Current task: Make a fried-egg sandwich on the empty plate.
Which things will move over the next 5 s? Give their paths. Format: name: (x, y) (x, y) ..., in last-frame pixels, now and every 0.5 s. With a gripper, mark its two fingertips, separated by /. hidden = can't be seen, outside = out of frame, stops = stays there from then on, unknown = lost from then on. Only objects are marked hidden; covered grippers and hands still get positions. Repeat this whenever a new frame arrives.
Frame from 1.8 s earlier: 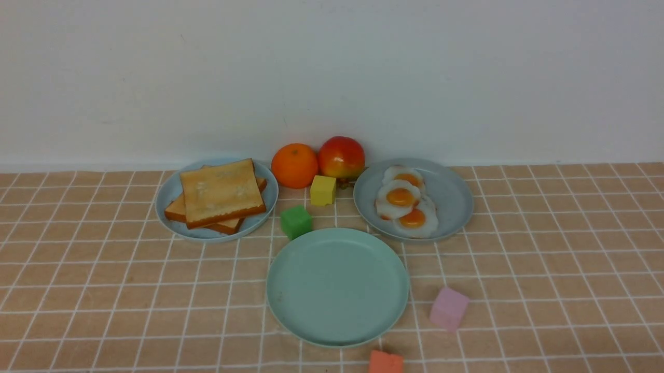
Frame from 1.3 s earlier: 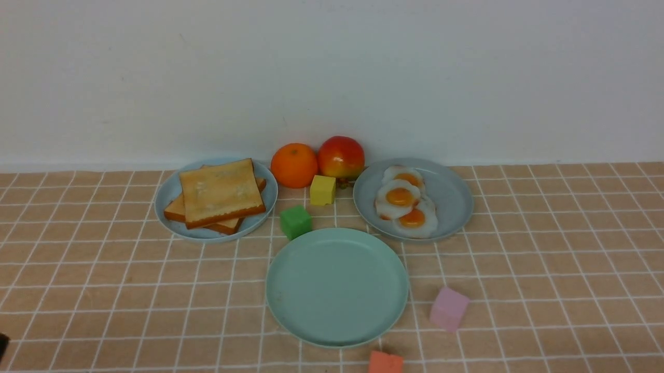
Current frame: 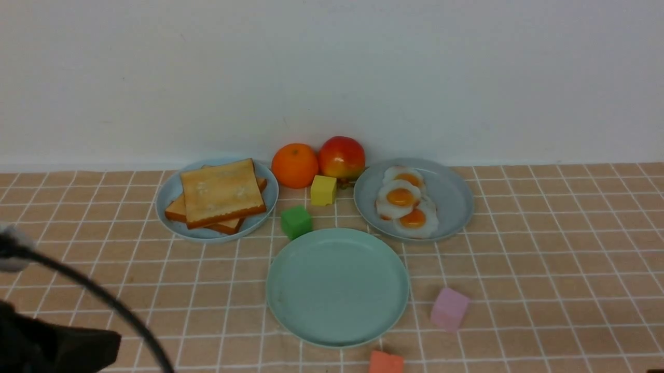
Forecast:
slice of toast: (222, 193) (222, 193) (222, 193) (222, 193) (253, 211) (304, 241) (344, 271) (344, 283) (343, 290) stops
robot's left gripper: (104, 346)/(104, 346) (224, 226)/(224, 226) (225, 209)/(233, 218) (224, 202)/(236, 225) (230, 209)/(232, 213) (253, 184)/(255, 187) (359, 284)/(361, 288) (352, 285)/(362, 310) (316, 176)/(322, 180) (203, 247)/(203, 247) (191, 256)/(191, 256)
robot's right gripper: outside (652, 329)/outside (656, 332)/outside (655, 328)/outside (646, 327)/outside outside outside outside (581, 234)/(606, 235) (462, 191)/(480, 197) (413, 176)/(438, 181)

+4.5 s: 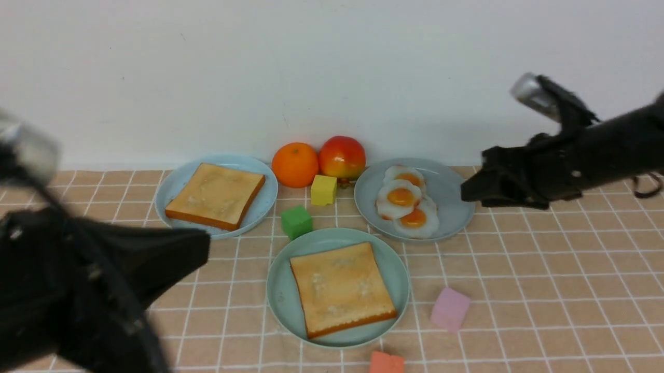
fried egg: (397, 200) (397, 200) (397, 200) (391, 203) (385, 206) (383, 218) (361, 246) (334, 281) (340, 289) stops
robot's left gripper: (203, 247)/(203, 247) (191, 256)/(191, 256) (191, 257)/(191, 257) (190, 262)/(190, 262) (190, 262)/(190, 262) (181, 280)/(182, 280) (166, 312)/(167, 313) (165, 312)/(167, 313) (209, 334)/(211, 335) (220, 199)/(220, 199) (224, 194)/(250, 203)
robot's right gripper: (462, 191)/(480, 197) (413, 176)/(438, 181) (389, 178)/(414, 181) (390, 183)/(413, 185) (394, 186)/(398, 187) (403, 150)/(407, 151) (341, 226)/(345, 226) (333, 248)/(346, 251) (458, 220)/(476, 218) (584, 239)/(586, 238) outside

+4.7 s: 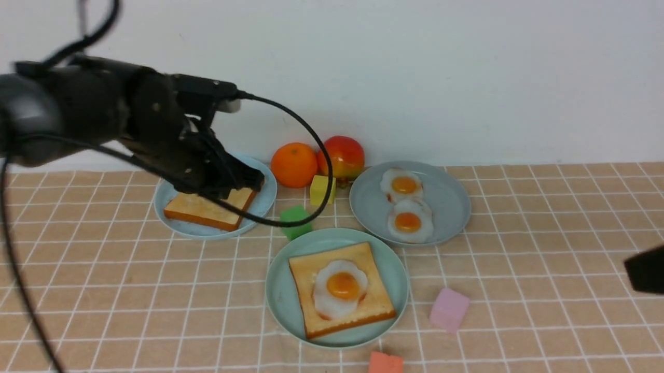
slice of toast: (215, 197) (215, 197) (211, 189) (251, 200) (331, 257) (336, 266) stops
robot's left gripper: (222, 190)/(228, 191) (226, 202)/(253, 214) (228, 209)/(237, 212) (266, 177)/(267, 179) (327, 280)/(328, 282) (333, 290)/(334, 294) (328, 285)/(338, 310) (344, 257)/(347, 261) (177, 274)/(177, 274) (123, 347)/(123, 347) (126, 353)/(126, 353)
robot's right gripper: (632, 270)/(634, 269) outside outside outside outside outside outside outside outside outside outside

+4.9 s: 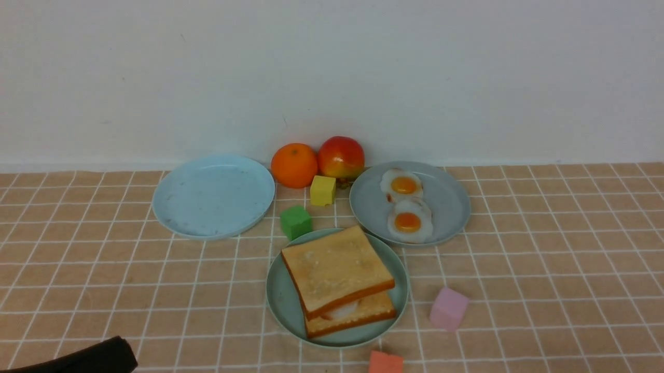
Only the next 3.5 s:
robot's left gripper: (126, 353)/(126, 353) (126, 353)/(126, 353) (126, 354)/(126, 354) (125, 352)/(126, 353) (9, 326)/(9, 326) outside stops

